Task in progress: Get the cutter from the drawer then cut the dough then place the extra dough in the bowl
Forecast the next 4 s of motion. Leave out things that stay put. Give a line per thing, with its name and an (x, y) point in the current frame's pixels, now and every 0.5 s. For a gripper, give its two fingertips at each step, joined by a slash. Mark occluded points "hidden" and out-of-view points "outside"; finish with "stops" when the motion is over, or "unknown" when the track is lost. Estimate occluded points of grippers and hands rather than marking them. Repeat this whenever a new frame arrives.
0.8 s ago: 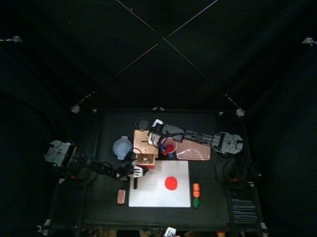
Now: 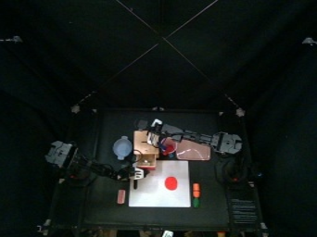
robot's left gripper: (145, 172)/(149, 173) (145, 172)/(150, 173) (146, 173)/(151, 174) (145, 176)/(151, 178) (141, 173)/(146, 178) (132, 160)/(134, 168) (129, 157)/(130, 165) stops
robot's right gripper: (146, 135)/(146, 135) (143, 137)/(143, 137) (143, 137)/(143, 137) (142, 138)/(142, 138) (142, 142)/(142, 142) (147, 159)/(147, 158) (147, 167)/(147, 157) (146, 169)/(146, 159) (145, 166)/(145, 162)

